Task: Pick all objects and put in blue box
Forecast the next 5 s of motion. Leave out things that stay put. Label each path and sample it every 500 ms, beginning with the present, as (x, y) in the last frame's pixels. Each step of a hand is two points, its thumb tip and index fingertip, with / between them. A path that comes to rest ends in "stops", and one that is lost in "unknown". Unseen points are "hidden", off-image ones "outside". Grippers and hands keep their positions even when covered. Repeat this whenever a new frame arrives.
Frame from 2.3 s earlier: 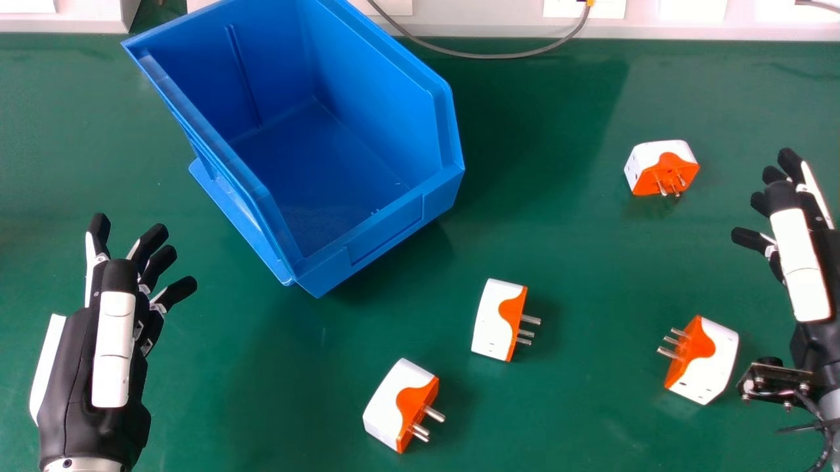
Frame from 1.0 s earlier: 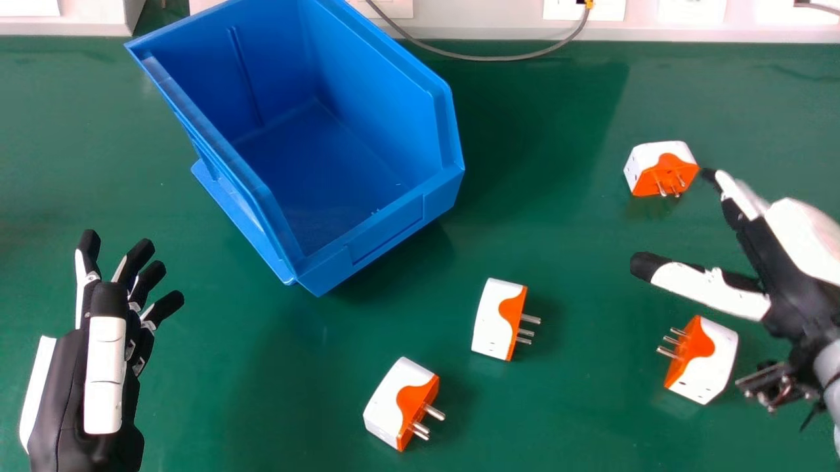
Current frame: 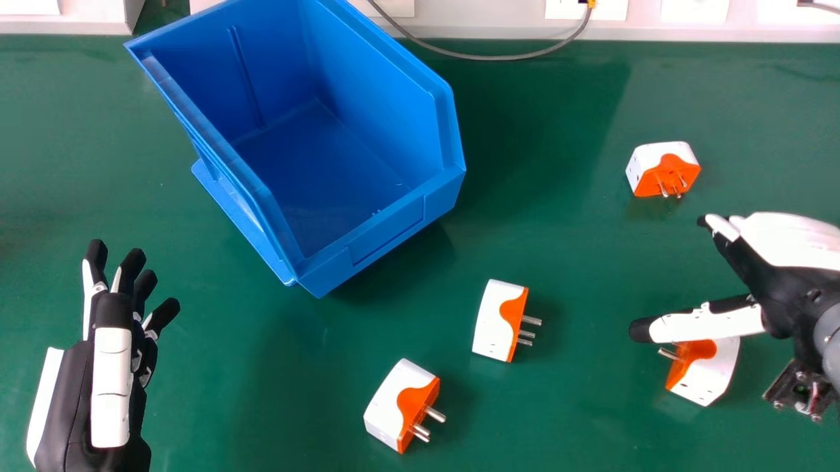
left robot hand: (112, 298)/(97, 245) (100, 301)/(89, 248) (93, 302)/(84, 248) (86, 303)/(79, 248) (78, 306)/(74, 251) (73, 309)/(71, 253) (68, 312)/(67, 256) stops
right robot hand: (635, 330)/(702, 220) (655, 373)/(702, 249) (660, 405)/(696, 275) (658, 418)/(689, 294) (662, 425)/(690, 305) (669, 431)/(696, 313) (676, 438)/(702, 321) (677, 433)/(702, 321) (669, 415)/(696, 307) (696, 417)/(702, 316) (713, 412)/(703, 315)

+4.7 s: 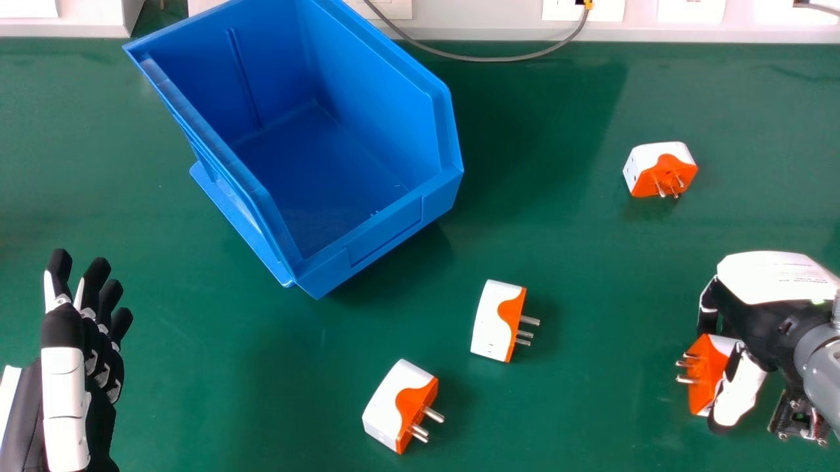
white and orange plug adapter: (719, 375) (713, 355) (658, 286) (535, 208) (421, 140) (354, 109) (331, 118) (339, 137) (341, 158) (327, 178) (304, 197)
left robot hand: (60, 315)/(60, 254) (65, 311)/(61, 252) (66, 308)/(61, 248) (74, 303)/(65, 243) (79, 301)/(69, 243) (86, 299)/(76, 241) (93, 299)/(81, 240) (103, 302)/(86, 242) (109, 303)/(89, 241) (113, 303)/(92, 240) (117, 303)/(97, 241)
right robot hand: (717, 423)/(707, 328) (711, 404)/(700, 306) (656, 342)/(644, 237) (540, 268)/(518, 154) (426, 196)/(401, 88) (365, 160)/(334, 61) (345, 164)/(307, 72) (352, 181)/(311, 96) (347, 185)/(310, 90) (332, 172)/(304, 51) (314, 153)/(297, 3)

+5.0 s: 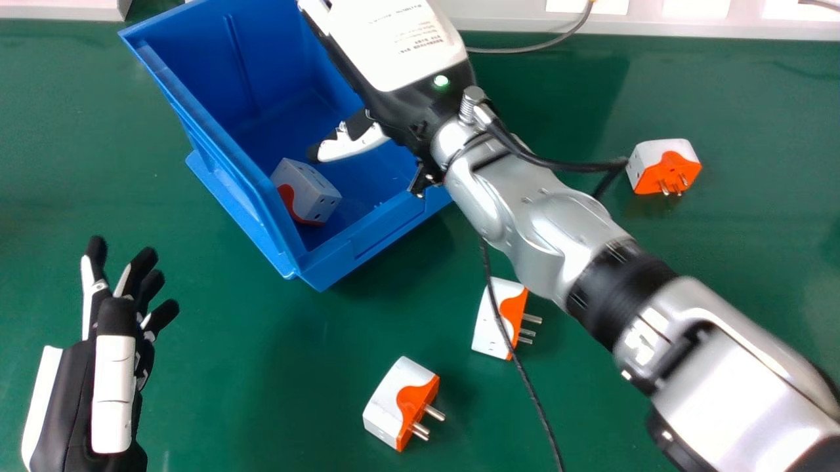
white and orange plug adapter: (500, 320) (500, 320) (500, 320) (500, 320) (500, 320) (500, 320) (499, 326) (496, 324) (484, 304) (413, 198) (339, 136)
left robot hand: (117, 303)/(97, 241) (121, 309)/(104, 252) (113, 309)/(102, 249) (109, 305)/(97, 245) (109, 305)/(97, 245) (107, 308)/(96, 247) (105, 309)/(96, 247) (104, 310)/(95, 248) (106, 307)/(96, 246) (109, 294)/(97, 235) (117, 284)/(103, 226)
right robot hand: (314, 153)/(297, 3) (366, 214)/(385, 1) (484, 337)/(535, 164) (497, 384)/(535, 232) (485, 379)/(514, 231) (483, 383)/(505, 239) (491, 377)/(511, 277) (496, 370)/(508, 281) (486, 354)/(498, 257) (418, 255)/(425, 142) (353, 190)/(347, 84)

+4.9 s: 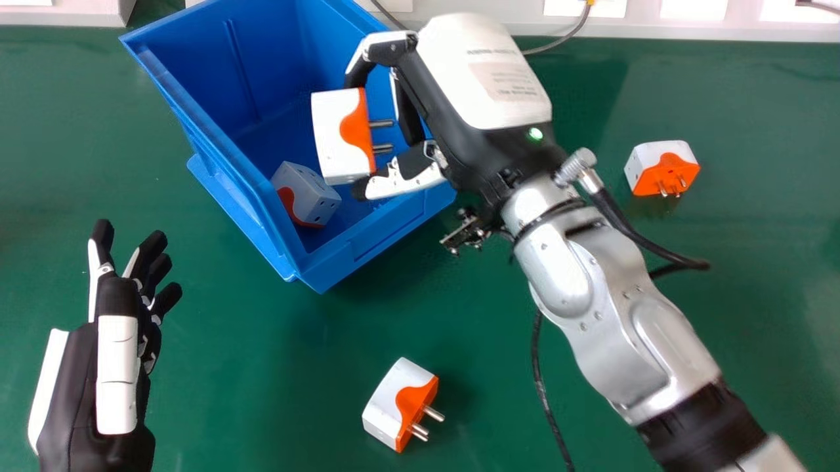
white and orange plug adapter: (345, 135) (315, 140) (304, 146) (312, 154) (351, 177) (363, 186) stops
left robot hand: (117, 283)/(102, 226) (120, 285)/(103, 227) (122, 286)/(106, 229) (124, 286)/(108, 229) (124, 283)/(109, 226) (122, 284)/(107, 227) (114, 294)/(102, 237) (112, 303)/(102, 245) stops
right robot hand: (358, 190)/(353, 81) (334, 189)/(321, 93) (327, 191)/(306, 100) (321, 190)/(302, 89) (280, 170)/(288, 26) (280, 169)/(324, 0) (340, 273)/(396, 73) (386, 405)/(427, 218) (396, 471)/(422, 313) (392, 471)/(407, 312) (381, 470)/(398, 310)

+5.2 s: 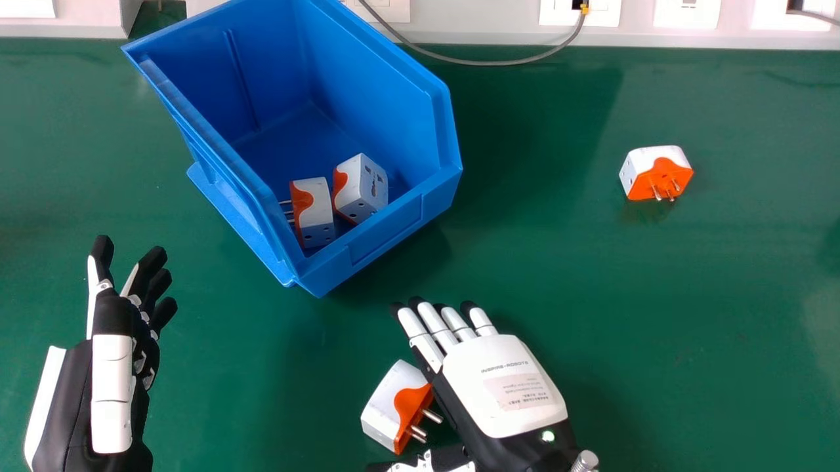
white and orange plug adapter: (402, 405) (402, 405) (402, 405) (405, 399) (409, 392) (400, 305) (344, 156) (324, 114) (320, 126) (320, 153) (277, 123)
right robot hand: (371, 469)/(398, 309) (369, 464)/(394, 305) (361, 463)/(383, 304) (369, 459)/(388, 326) (377, 455)/(392, 348) (360, 371)/(377, 267) (309, 226)/(320, 120) (303, 175)/(308, 77) (306, 184)/(304, 89) (294, 182)/(285, 25) (277, 163)/(283, 0)

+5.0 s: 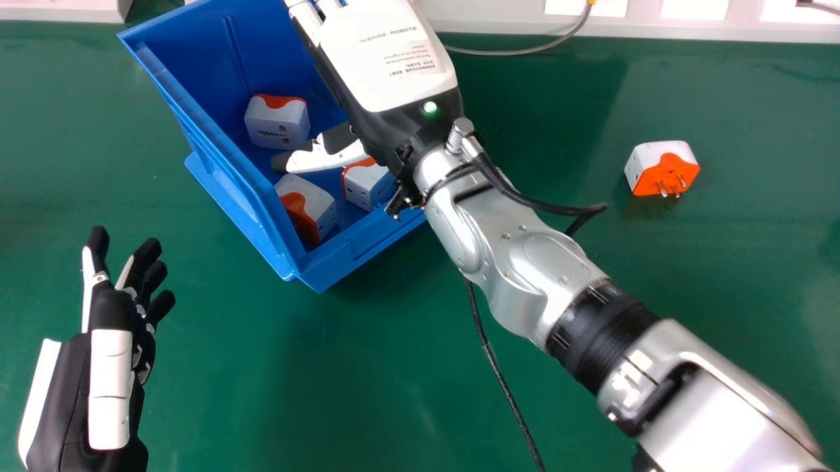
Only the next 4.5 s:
left robot hand: (112, 296)/(98, 232) (108, 298)/(100, 236) (97, 304)/(89, 243) (93, 305)/(89, 242) (90, 305)/(87, 241) (85, 303)/(81, 239) (80, 306)/(76, 241) (73, 316)/(70, 250) (59, 323)/(58, 256) (53, 333)/(51, 262)
right robot hand: (277, 163)/(283, 0) (318, 195)/(357, 0) (482, 260)/(555, 81) (574, 227)/(630, 68) (652, 205)/(684, 63) (667, 216)/(660, 82) (665, 216)/(647, 95) (657, 223)/(637, 114) (666, 231)/(644, 126) (668, 230)/(649, 128)

